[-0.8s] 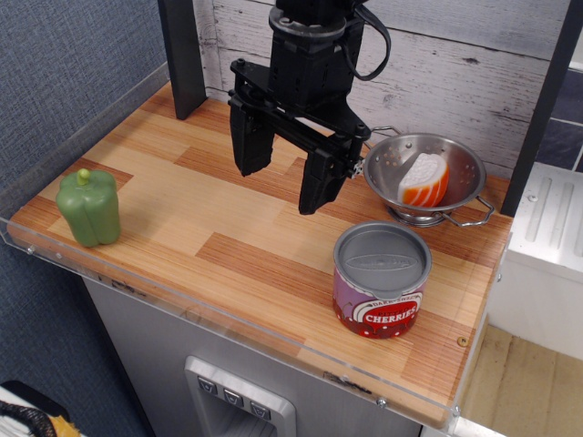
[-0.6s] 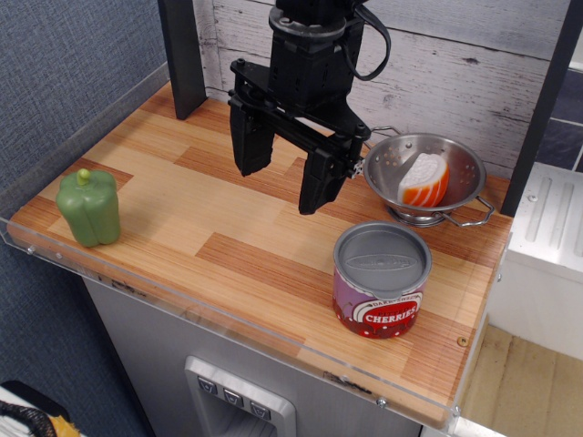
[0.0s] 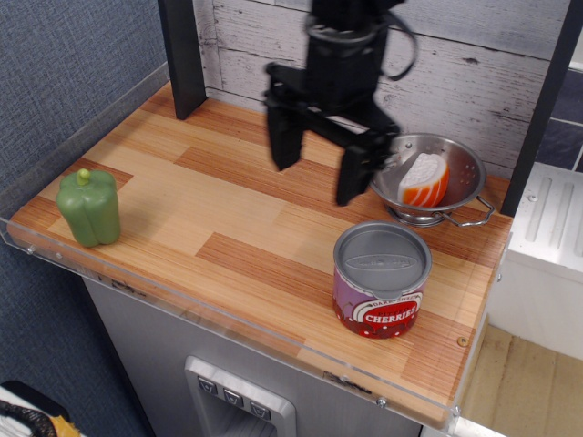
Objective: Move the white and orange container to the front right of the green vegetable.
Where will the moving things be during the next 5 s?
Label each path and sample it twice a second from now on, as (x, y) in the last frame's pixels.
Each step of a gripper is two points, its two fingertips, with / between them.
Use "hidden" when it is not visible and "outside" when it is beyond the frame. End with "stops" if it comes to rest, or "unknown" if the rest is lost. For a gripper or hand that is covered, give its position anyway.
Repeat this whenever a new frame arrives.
white and orange toy sushi: (424, 181) (424, 181) (424, 181) (424, 181) (424, 181) (422, 180) (410, 178) (370, 146) (294, 129) (236, 134) (190, 152)
black robot gripper: (286, 167)/(347, 202) (346, 161)/(405, 195) (377, 160)/(436, 191) (395, 165)/(453, 194) (401, 173)/(452, 200) (401, 179)/(445, 203) (389, 177)/(431, 200) (350, 142)/(393, 164) (272, 130)/(317, 148) (213, 138)/(260, 151) (167, 158)/(214, 166)

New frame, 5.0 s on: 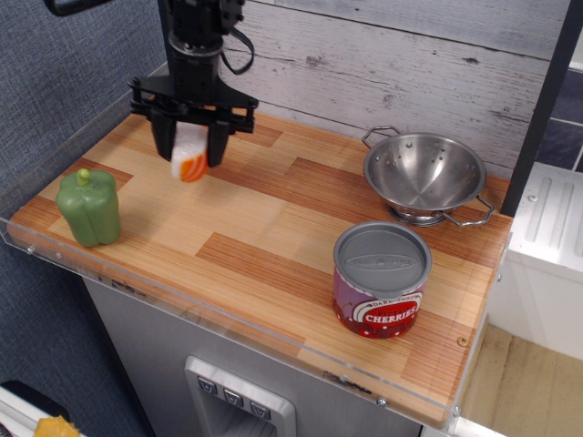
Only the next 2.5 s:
white and orange toy sushi: (190, 152) (190, 161) (189, 169) (188, 175) (188, 180) (188, 180)
black robot gripper: (167, 158)/(214, 166) (167, 169)/(213, 173) (171, 167)/(221, 170) (182, 145)/(240, 153) (193, 124)/(260, 137) (230, 78)/(291, 93)

